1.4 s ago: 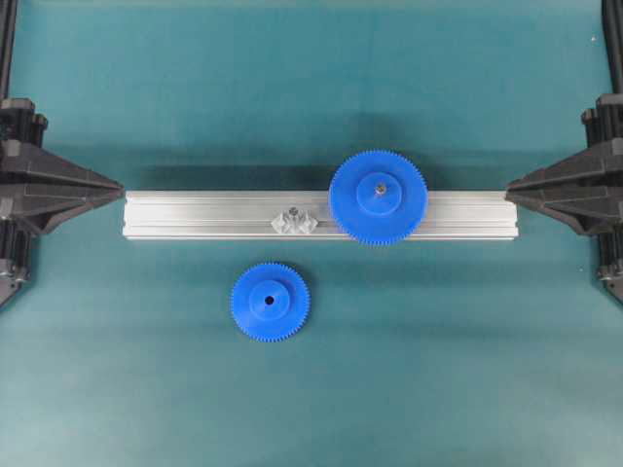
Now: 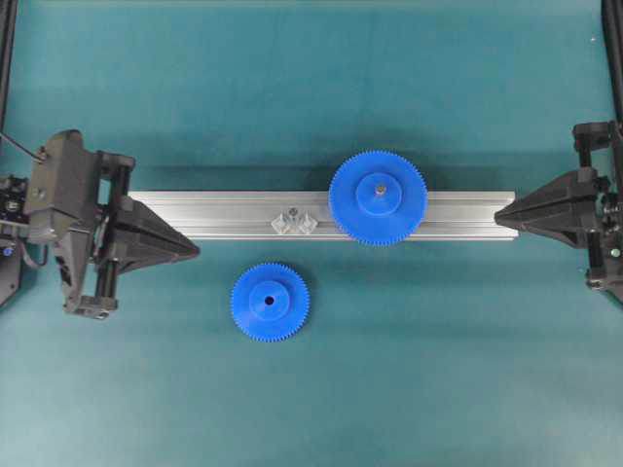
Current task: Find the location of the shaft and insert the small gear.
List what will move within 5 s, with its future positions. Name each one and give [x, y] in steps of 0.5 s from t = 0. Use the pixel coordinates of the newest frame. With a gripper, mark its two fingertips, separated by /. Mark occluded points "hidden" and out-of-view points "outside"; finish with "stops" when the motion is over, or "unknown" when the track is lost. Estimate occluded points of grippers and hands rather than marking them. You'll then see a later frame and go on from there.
robot's left gripper: [191, 250]/[190, 254] [215, 258]/[214, 262] [246, 268]/[246, 272] [271, 283]/[270, 287] [278, 287]/[278, 291] [270, 288]/[270, 292] [274, 289]/[274, 293] [277, 297]/[277, 301] [278, 299]/[277, 302] [279, 280]/[275, 323] [284, 271]/[278, 333]

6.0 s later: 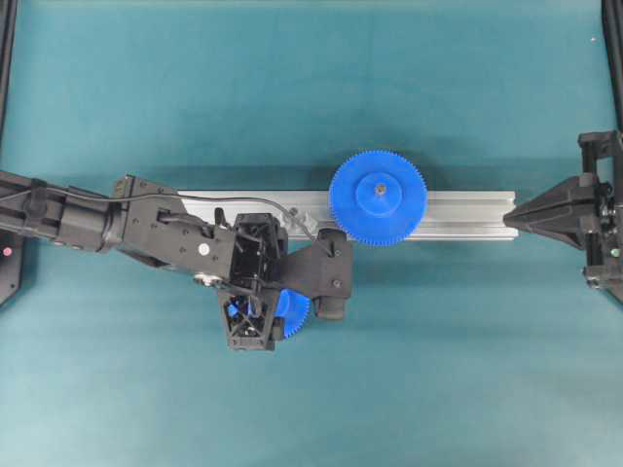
small blue gear: [270, 302] [270, 302] [270, 302] [273, 301] [288, 299] [282, 289] [293, 262] [298, 235] [299, 224] [299, 220] [300, 216]
robot's left gripper: [286, 270]/[281, 330] [281, 272]/[275, 332] [281, 274]/[275, 330] [282, 283]/[277, 326] [301, 280]/[297, 324] [293, 267]/[288, 313] [299, 234]/[295, 282] [306, 203]/[300, 251] [306, 190]/[301, 238] [307, 189]/[302, 235] [312, 192]/[307, 237]

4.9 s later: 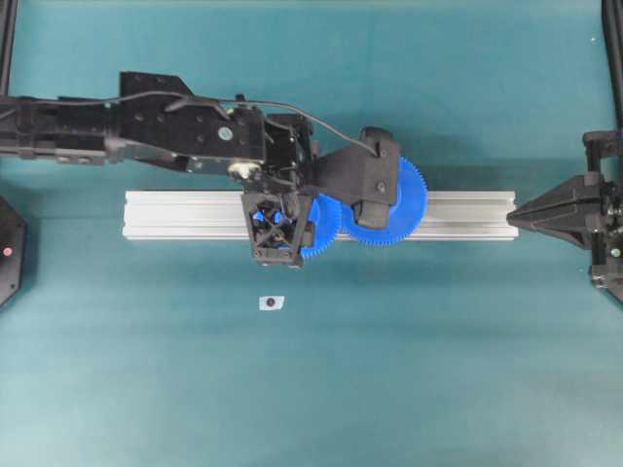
robot's left gripper: [312, 191]/[307, 236] [310, 195]/[305, 240] [297, 186]/[293, 230] [301, 185]/[297, 229] [307, 185]/[302, 229] [305, 185]/[300, 229] [306, 184]/[302, 229] [309, 178]/[304, 227] [310, 177]/[306, 226] [305, 187]/[302, 237] [304, 187]/[302, 237]

